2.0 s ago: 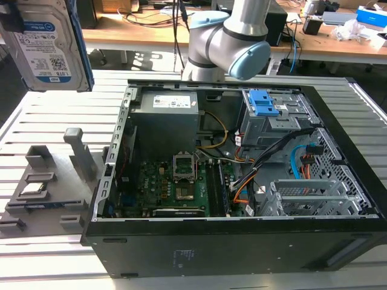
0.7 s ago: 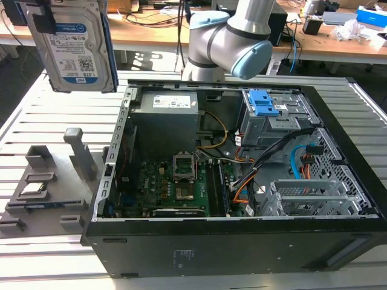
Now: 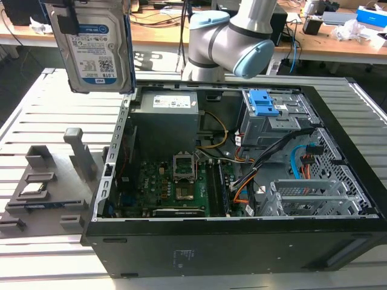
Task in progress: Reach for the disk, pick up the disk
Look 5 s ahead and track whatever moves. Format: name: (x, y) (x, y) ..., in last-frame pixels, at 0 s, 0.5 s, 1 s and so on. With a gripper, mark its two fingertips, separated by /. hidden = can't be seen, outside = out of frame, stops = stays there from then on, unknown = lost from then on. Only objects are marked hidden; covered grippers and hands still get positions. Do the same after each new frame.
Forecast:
hard disk in blue caddy: (91, 45) (103, 46) (114, 46) (124, 47) (135, 47) (148, 47) (160, 48) (171, 49) (185, 50) (201, 50) (213, 51)
gripper: (76, 14)/(70, 21) (87, 15)/(82, 21) (96, 15)/(92, 22) (108, 16)/(105, 22) (119, 17)/(116, 23) (134, 17)/(131, 24) (144, 18)/(142, 24) (156, 18)/(155, 25) (173, 19)/(173, 25) (189, 20)/(190, 26) (202, 21)/(204, 27)

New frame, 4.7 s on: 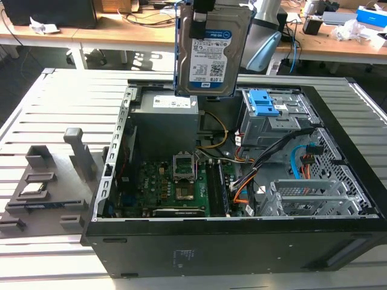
hard disk in blue caddy: (209, 51) (216, 51) (216, 45) (216, 44) (217, 45) (218, 48) (218, 50) (219, 52) (219, 55) (220, 57) (221, 59)
gripper: (196, 20)/(198, 26) (205, 21)/(207, 27) (205, 17)/(207, 24) (205, 15)/(206, 22) (205, 15)/(206, 23) (206, 18)/(207, 26) (207, 20)/(207, 28) (207, 22)/(208, 30) (207, 24)/(208, 33) (208, 26)/(209, 35) (208, 29)/(209, 38)

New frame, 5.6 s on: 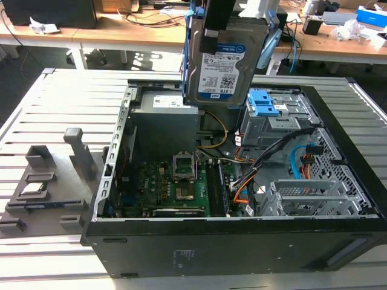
hard disk in blue caddy: (222, 62) (223, 64) (224, 67) (225, 71) (226, 75) (228, 79) (229, 82) (229, 85) (230, 88) (231, 91) (232, 95)
gripper: (209, 30)/(209, 40) (209, 33)/(210, 42) (210, 36)/(211, 46) (211, 39)/(212, 50) (212, 43)/(213, 54) (212, 46)/(213, 57) (213, 49)/(214, 61) (213, 51)/(214, 63) (214, 54)/(215, 67) (215, 57)/(216, 70) (215, 60)/(217, 73)

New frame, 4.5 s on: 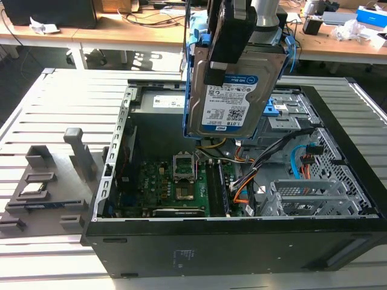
hard disk in blue caddy: (231, 91) (232, 95) (233, 98) (234, 101) (235, 104) (236, 106) (237, 109) (238, 112) (239, 115) (240, 118) (241, 123)
gripper: (215, 57)/(216, 70) (215, 60)/(217, 73) (216, 63)/(217, 77) (217, 66)/(218, 80) (217, 69)/(219, 83) (218, 72)/(219, 86) (218, 75)/(220, 90) (219, 77)/(221, 92) (219, 79)/(221, 95) (220, 82)/(222, 98) (221, 87)/(223, 104)

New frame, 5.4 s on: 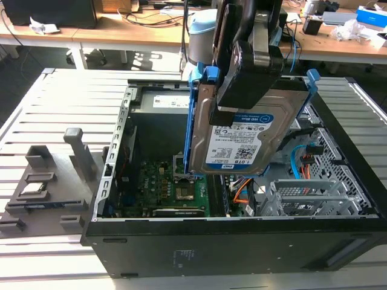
hard disk in blue caddy: (243, 127) (248, 129) (254, 131) (270, 132) (282, 133) (291, 133) (301, 134) (311, 135) (318, 135) (326, 136) (334, 136)
gripper: (222, 91)/(224, 109) (222, 94)/(225, 112) (233, 95)/(237, 113) (250, 96)/(256, 113) (261, 97)/(267, 114) (271, 97)/(278, 115) (283, 99)/(291, 116) (292, 99)/(301, 117) (300, 100)/(310, 118) (309, 101)/(319, 118) (317, 102)/(328, 119)

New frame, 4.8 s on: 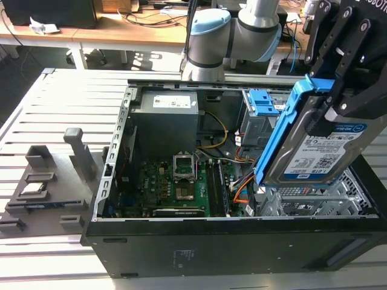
hard disk in blue caddy: (330, 136) (340, 137) (349, 137) (357, 138) (363, 138) (370, 139) (376, 140) (379, 140) (376, 143) (370, 145) (362, 141)
gripper: (314, 101)/(324, 119) (323, 102)/(334, 120) (333, 103)/(345, 121) (341, 104)/(353, 121) (348, 105)/(361, 122) (358, 106)/(372, 123) (366, 106)/(381, 123) (367, 107)/(382, 123) (363, 112)/(377, 129) (357, 113)/(370, 130) (348, 110)/(360, 126)

